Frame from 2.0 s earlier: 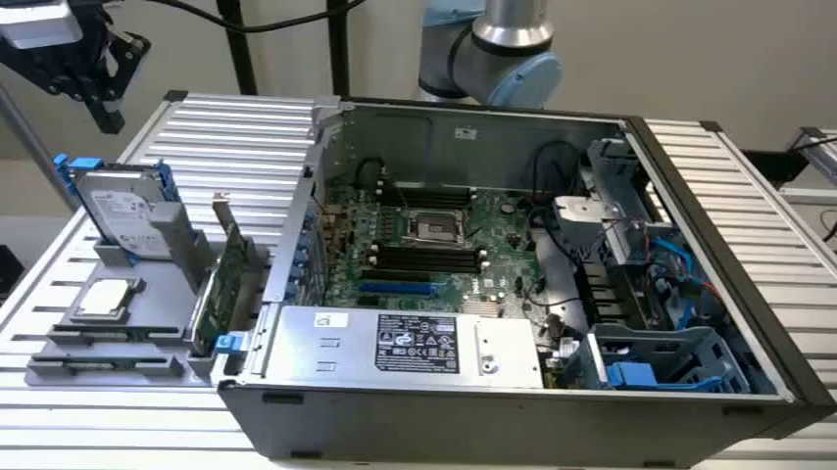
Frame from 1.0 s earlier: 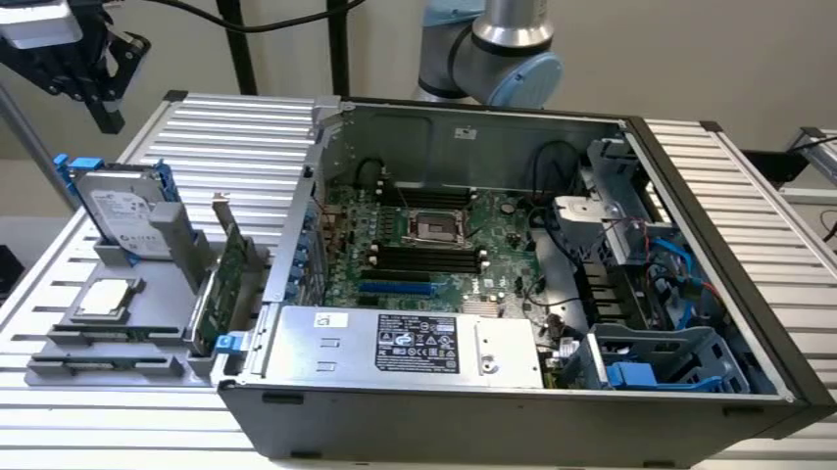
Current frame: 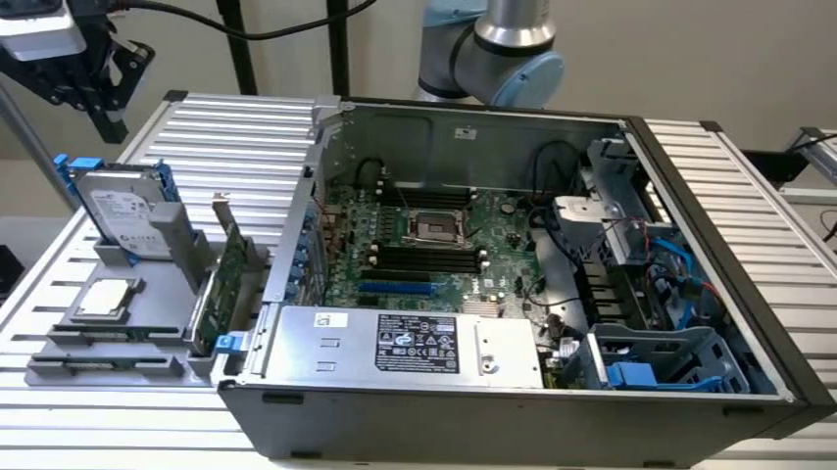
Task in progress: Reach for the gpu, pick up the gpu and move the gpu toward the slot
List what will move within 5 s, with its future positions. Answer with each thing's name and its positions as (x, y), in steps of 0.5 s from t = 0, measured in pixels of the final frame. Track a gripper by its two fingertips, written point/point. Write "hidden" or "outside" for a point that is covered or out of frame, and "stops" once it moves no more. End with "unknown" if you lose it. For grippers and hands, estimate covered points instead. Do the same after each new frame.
black robot gripper: (110, 142)/(120, 141) (115, 154)/(126, 153) (122, 166)/(133, 165) (129, 178)/(140, 176) (150, 195)/(161, 193) (163, 205)/(174, 203) (173, 213)/(183, 211) (177, 218)/(188, 216) stops

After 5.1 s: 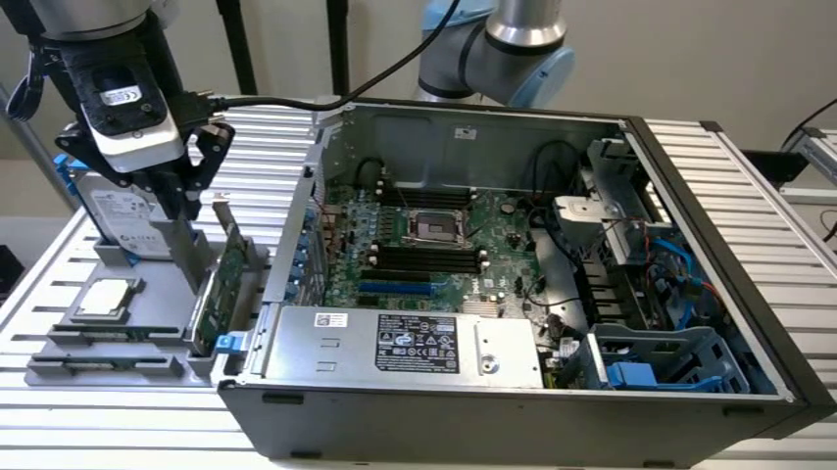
black robot gripper: (174, 219)/(194, 217) (170, 223)/(198, 221) (166, 227)/(203, 225) (162, 231)/(208, 230) (164, 240)/(210, 238) (166, 248)/(212, 247) (168, 256)/(214, 254) (171, 263)/(216, 261) (173, 271)/(218, 267) (176, 278)/(220, 274) (179, 284)/(222, 278)

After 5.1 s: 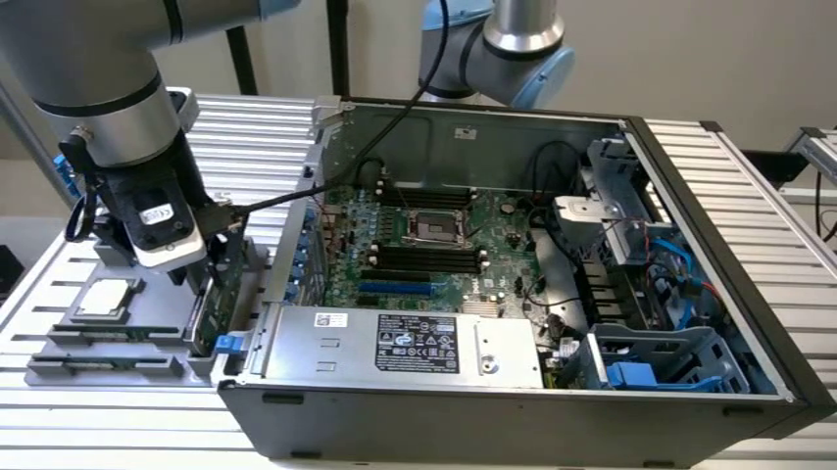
black robot gripper: (179, 285)/(222, 279) (182, 289)/(225, 284) (185, 291)/(227, 287) (185, 291)/(228, 287) (186, 290)/(229, 287) (187, 289)/(229, 286) (187, 289)/(229, 286) (190, 290)/(228, 288) (196, 293)/(224, 290) stops

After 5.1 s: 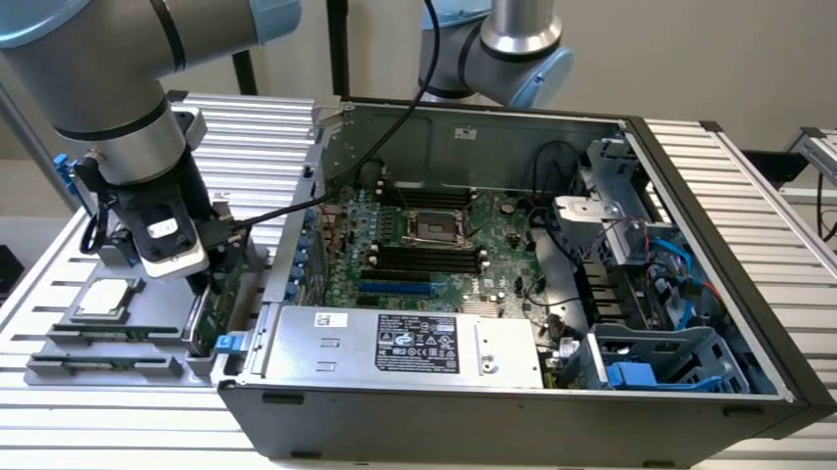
green graphics card: (216, 283) (215, 283) (214, 283) (212, 282) (211, 280) (208, 275) (205, 270) (201, 263) (199, 251) (200, 239) (205, 227)
black robot gripper: (200, 294)/(218, 291) (199, 293)/(217, 291) (197, 293)/(216, 290) (196, 293)/(215, 290) (193, 290)/(213, 287) (189, 284)/(211, 281) (185, 278)/(208, 275) (181, 269)/(206, 266) (178, 256)/(205, 252) (183, 236)/(207, 234) (188, 217)/(212, 217)

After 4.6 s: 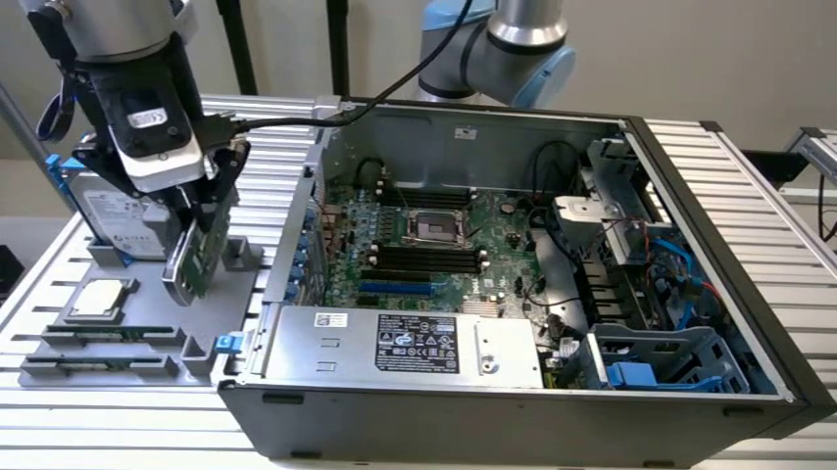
green graphics card: (200, 236) (206, 224) (214, 211) (227, 198) (243, 187) (267, 178) (293, 175) (321, 175) (349, 175) (377, 175) (405, 179)
black robot gripper: (184, 232)/(208, 230) (189, 214)/(213, 213) (198, 195)/(222, 196) (211, 176)/(236, 177) (230, 161)/(255, 163) (254, 152)/(280, 155) (281, 150)/(307, 152) (310, 151)/(335, 154) (339, 153)/(363, 155) (368, 154)/(391, 157) (395, 159)/(419, 161)

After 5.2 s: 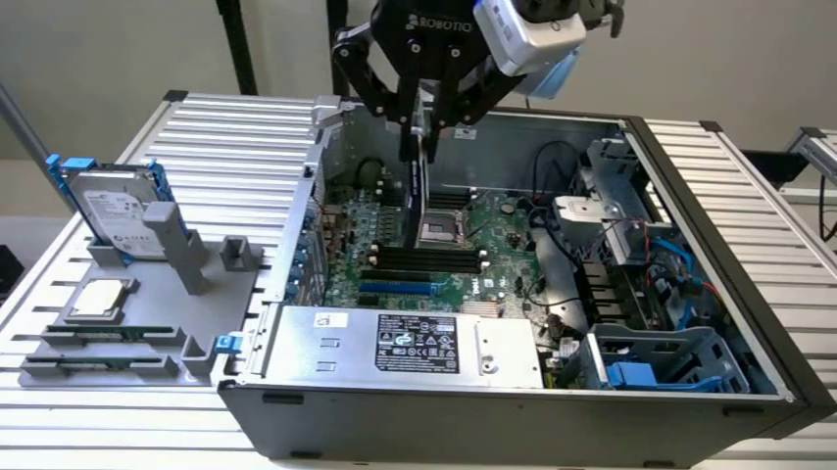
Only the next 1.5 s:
green graphics card: (416, 180) (436, 185) (453, 190) (468, 196)
black robot gripper: (405, 161)/(430, 163) (426, 166)/(450, 169) (444, 171)/(467, 173) (459, 175)/(483, 178)

